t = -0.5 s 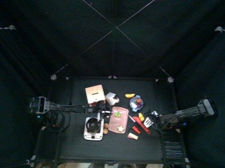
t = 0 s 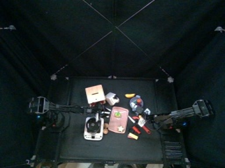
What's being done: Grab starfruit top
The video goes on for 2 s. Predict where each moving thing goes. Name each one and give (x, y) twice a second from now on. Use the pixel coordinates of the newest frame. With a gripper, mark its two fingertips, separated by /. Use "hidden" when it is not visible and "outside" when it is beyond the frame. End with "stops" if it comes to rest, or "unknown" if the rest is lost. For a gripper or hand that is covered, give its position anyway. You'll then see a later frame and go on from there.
robot's left gripper: (111, 110)/(111, 116) (106, 110)/(107, 116) (105, 110)/(105, 116) stops
robot's right gripper: (133, 120)/(137, 114) (123, 121)/(126, 114) (116, 120)/(119, 113) (115, 117)/(119, 111) (114, 118)/(118, 111)

